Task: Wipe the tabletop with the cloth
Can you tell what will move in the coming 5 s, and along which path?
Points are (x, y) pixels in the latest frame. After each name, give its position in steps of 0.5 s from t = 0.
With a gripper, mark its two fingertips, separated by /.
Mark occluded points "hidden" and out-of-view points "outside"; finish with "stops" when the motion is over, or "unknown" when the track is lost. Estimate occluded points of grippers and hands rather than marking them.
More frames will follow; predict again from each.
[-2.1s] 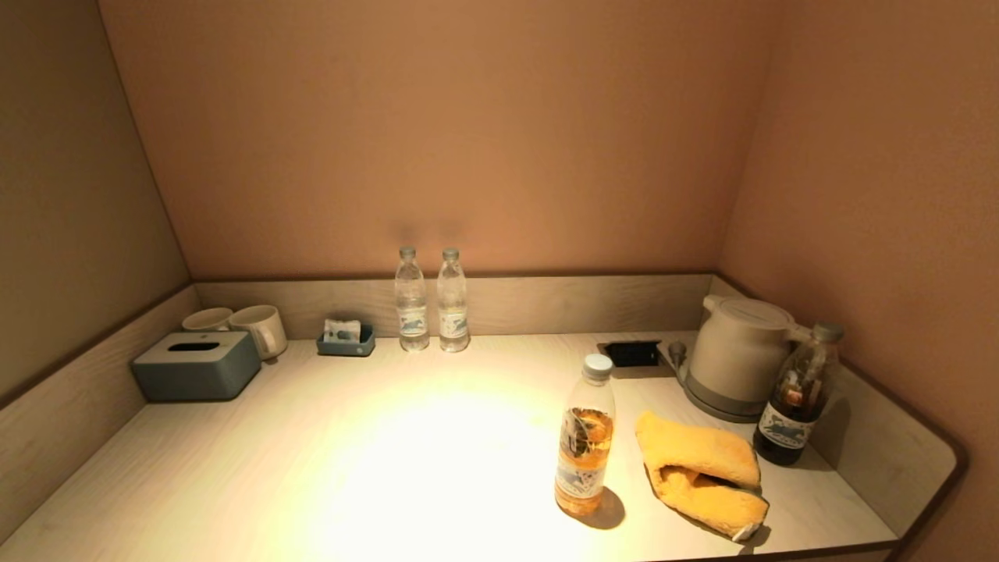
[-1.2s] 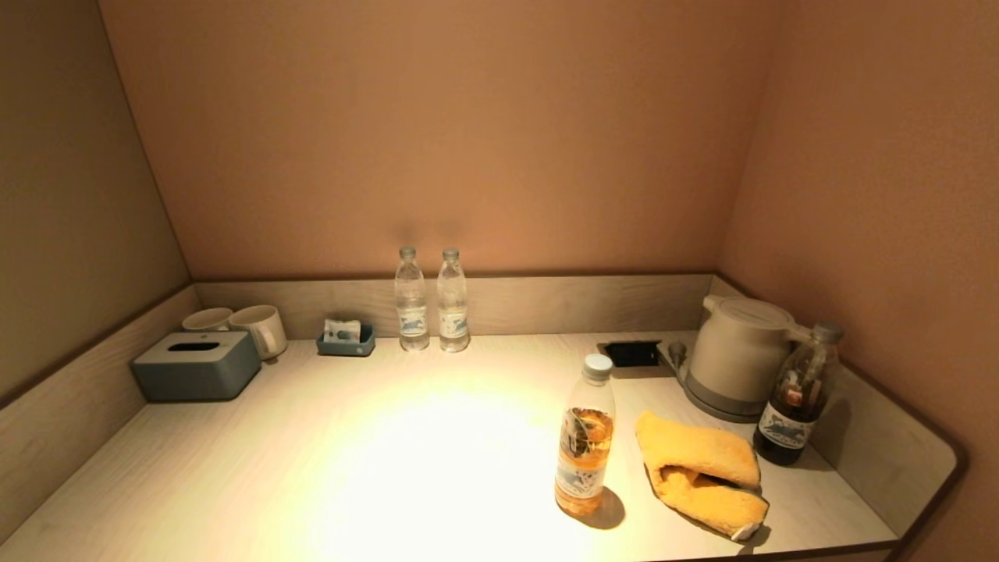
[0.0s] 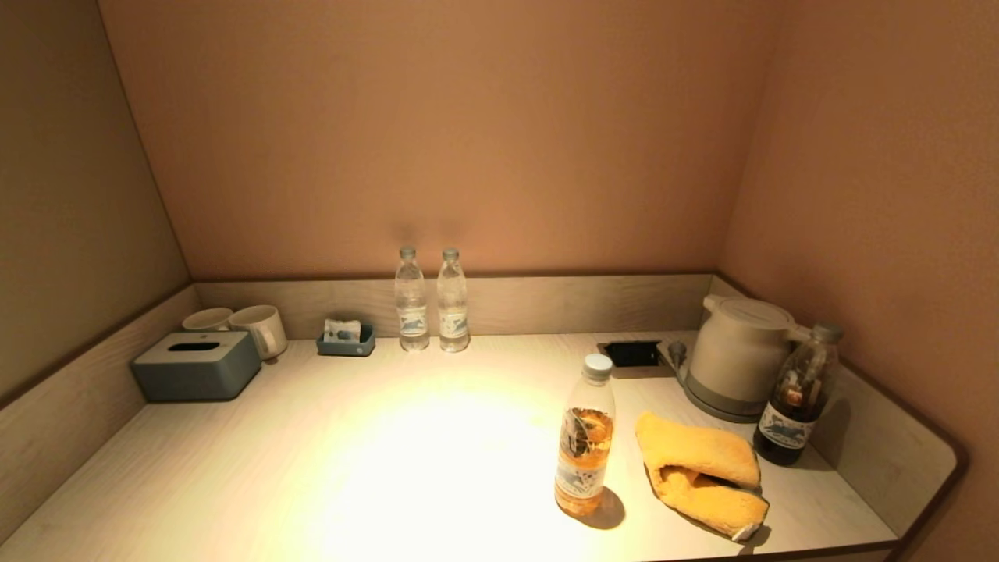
robot's right gripper: outside outside (857, 464)/(858, 464) (704, 355)/(705, 355) (650, 342)/(651, 342) (627, 318)/(627, 318) (594, 345)/(626, 329) (572, 367)/(624, 337) (555, 377)/(613, 344) (545, 370)/(605, 337) (541, 371)/(601, 339)

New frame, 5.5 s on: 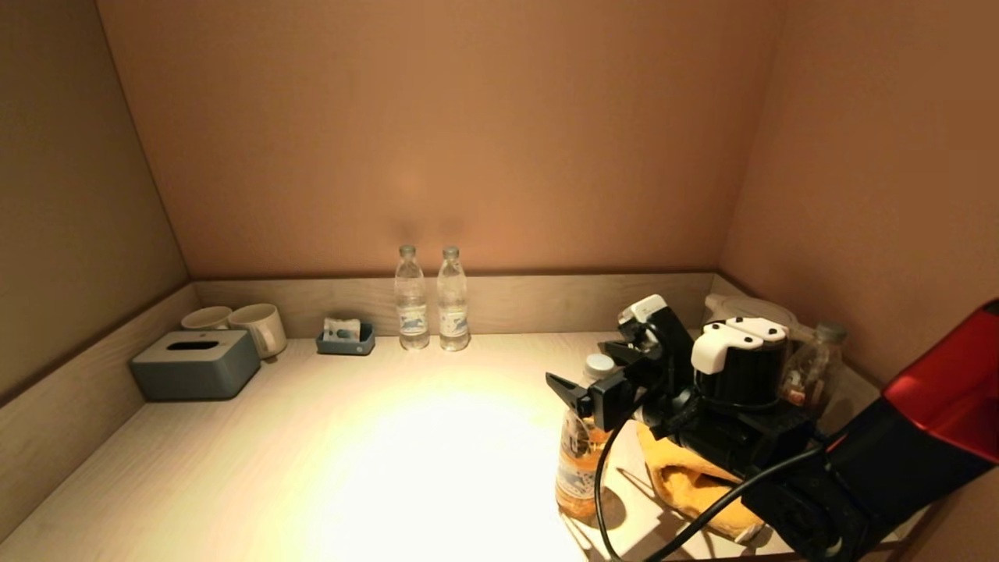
bottle of amber drink: (585, 440) (585, 440) (585, 440) (585, 440) (585, 440) (584, 440) (580, 430) (573, 394) (569, 314) (566, 293) (567, 308)
robot's right gripper: (543, 373)/(603, 341) (549, 393)/(609, 360) (553, 422)/(611, 387) (545, 417)/(603, 382) (541, 424)/(597, 389) (553, 419)/(586, 398) (552, 416)/(578, 399) (545, 368)/(574, 353) (544, 285)/(574, 275) (542, 262)/(570, 254) (545, 293)/(570, 284)

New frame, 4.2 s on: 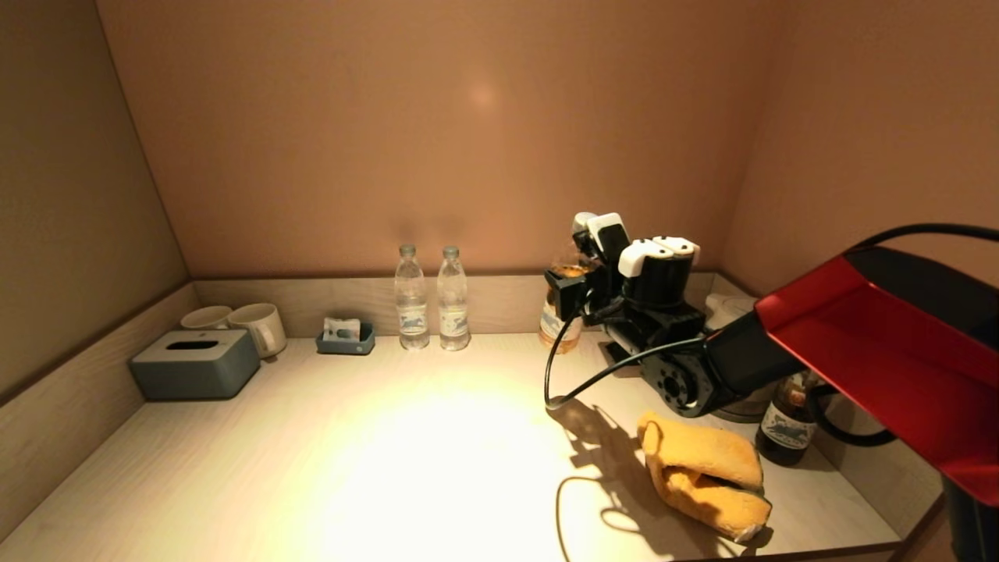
bottle of amber drink: (568, 289) (565, 296) (568, 316) (572, 329) stops
robot's right gripper: (544, 267)/(574, 258) (544, 272)/(571, 264) (544, 305)/(569, 296) (545, 308)/(569, 299) (550, 304)/(574, 296) (549, 302)/(573, 294) (549, 304)/(574, 297) (550, 305)/(574, 299) (550, 307)/(574, 301) (544, 309)/(581, 299) (542, 301)/(588, 290)

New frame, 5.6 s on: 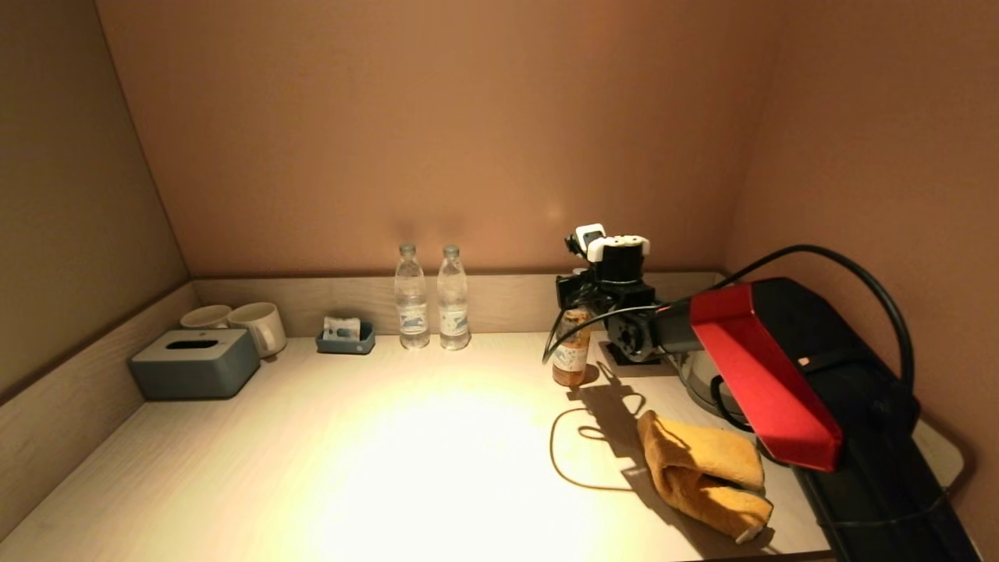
robot's right gripper: (555, 270)/(586, 264) (588, 237)/(588, 237) (626, 237)/(626, 237) (711, 338)/(711, 338) (732, 380)/(733, 380) (724, 405)/(724, 405) (692, 424)/(737, 418) (654, 431)/(714, 421) (643, 434)/(709, 422) (643, 439)/(710, 430) (648, 440)/(715, 434)

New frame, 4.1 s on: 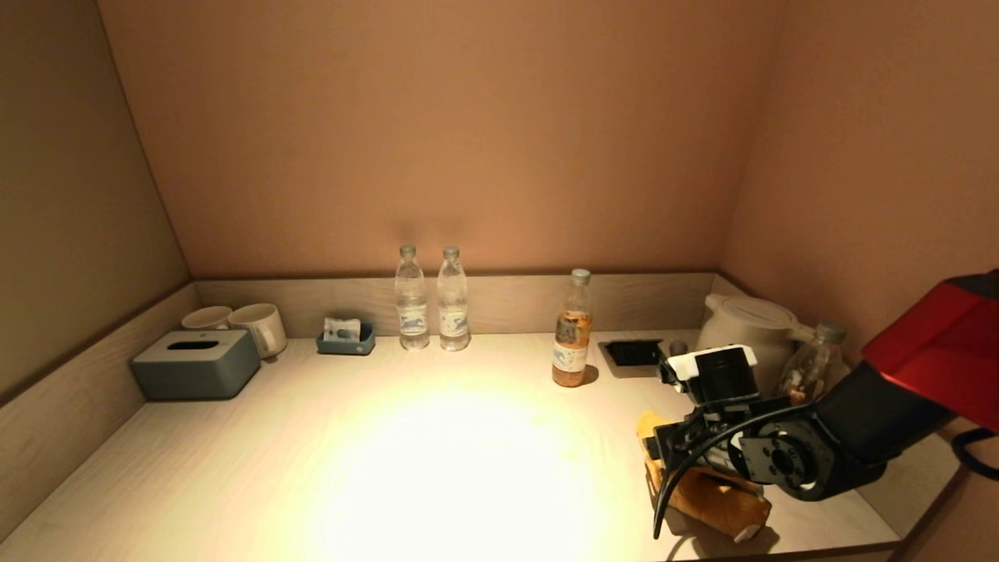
yellow cloth: (704, 475) (703, 475) (703, 475) (702, 474) (699, 471) (670, 430) (612, 375) (569, 364) (554, 378) (551, 395) (546, 411)
robot's right gripper: (642, 435)/(709, 422) (644, 440)/(711, 430) (648, 441)/(715, 435) (651, 446)/(711, 441) (676, 445)/(685, 445) (667, 402)/(669, 402) (625, 328)/(627, 328) (572, 322)/(574, 321) (556, 340)/(558, 340) (550, 357)/(552, 357) (550, 375)/(552, 375)

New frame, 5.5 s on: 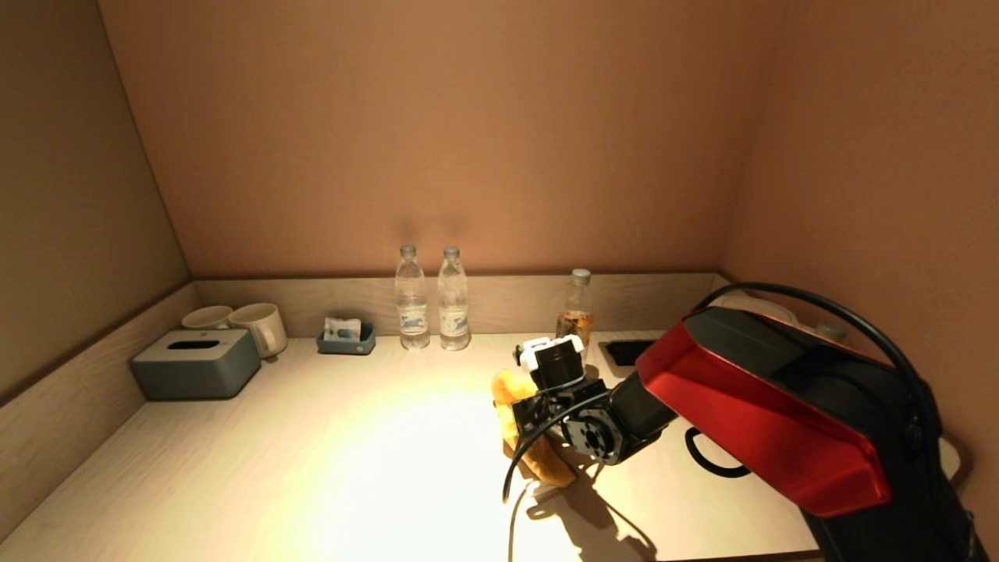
yellow cloth: (532, 426) (498, 445) (442, 468) (398, 521) (439, 503) (487, 465) (504, 439) (522, 419) (513, 428) (479, 459) (446, 491)
robot's right gripper: (532, 397)/(534, 397) (481, 413)/(483, 412) (432, 438)/(434, 437) (396, 487)/(398, 485) (435, 463)/(438, 462) (498, 425)/(500, 424) (523, 400)/(525, 399) (542, 379)/(543, 378) (539, 393)/(541, 393) (492, 419)/(493, 418) (454, 448)/(456, 447)

